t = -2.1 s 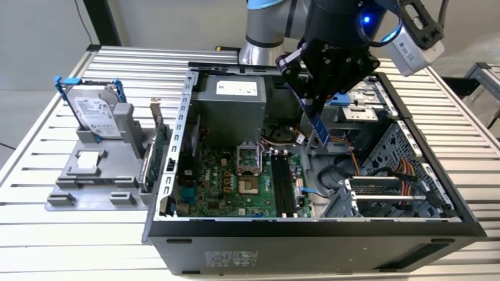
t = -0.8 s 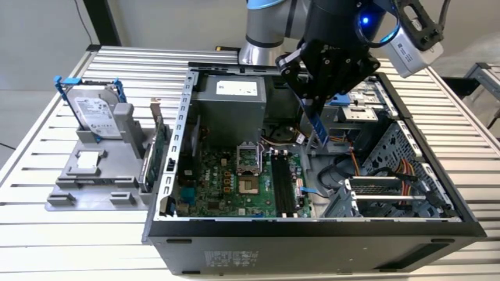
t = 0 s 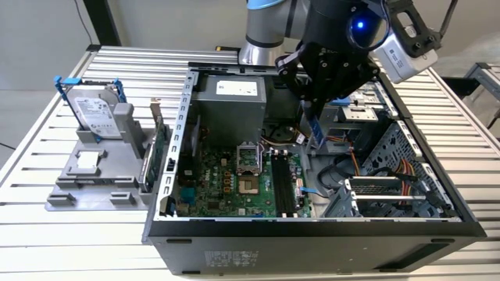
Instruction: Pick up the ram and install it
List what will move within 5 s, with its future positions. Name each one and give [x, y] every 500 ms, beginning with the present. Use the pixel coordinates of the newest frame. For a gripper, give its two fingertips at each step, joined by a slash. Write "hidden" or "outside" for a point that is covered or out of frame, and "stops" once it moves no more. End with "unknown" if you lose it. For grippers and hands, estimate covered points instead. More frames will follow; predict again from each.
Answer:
blue RAM stick: [310, 116] [310, 116] [310, 117] [310, 117] [310, 118] [310, 120] [311, 121] [313, 123] [315, 124] stops

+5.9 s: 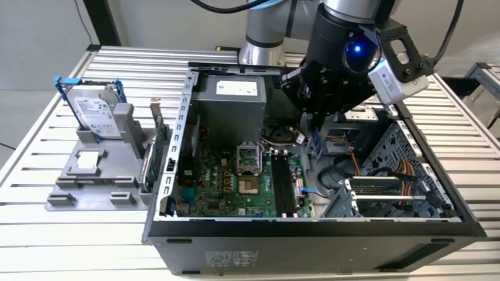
blue RAM stick: [314, 130] [314, 132] [313, 136] [312, 139] [312, 143] [311, 146] [311, 149] [310, 152] [309, 155] [308, 157] [307, 159]
gripper: [313, 127]/[313, 127] [313, 129]/[313, 129] [313, 131]/[313, 131] [312, 134]/[312, 134] [311, 137]/[311, 137] [311, 140]/[311, 140] [312, 144]/[312, 144] [312, 147]/[312, 147] [311, 150]/[311, 150] [311, 152]/[311, 152] [310, 154]/[310, 154]

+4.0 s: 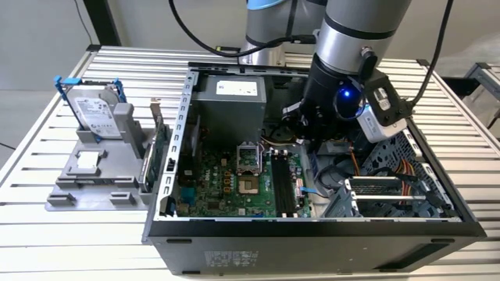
blue RAM stick: [309, 155] [308, 157] [307, 159] [306, 161] [306, 163] [305, 164] [304, 165] stops
gripper: [311, 150]/[311, 150] [311, 152]/[311, 152] [310, 154]/[310, 154] [309, 156]/[309, 156] [308, 158]/[308, 158] [307, 160]/[307, 160] [307, 161]/[307, 161] stops

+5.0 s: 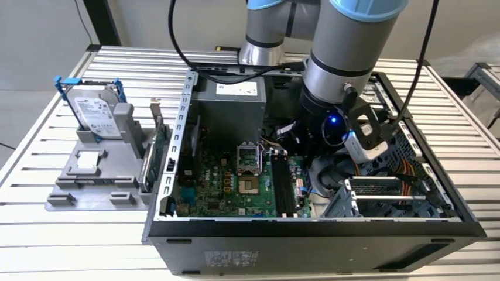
blue RAM stick: [302, 168] [301, 169] [300, 170] [300, 172] [299, 173] [299, 174] [298, 176] [297, 177] stops
gripper: [305, 164]/[305, 164] [304, 165]/[304, 165] [304, 166]/[304, 166] [303, 168]/[303, 168] [302, 170]/[302, 170] [302, 171]/[302, 171] [301, 173]/[301, 173] [300, 175]/[300, 175] stops

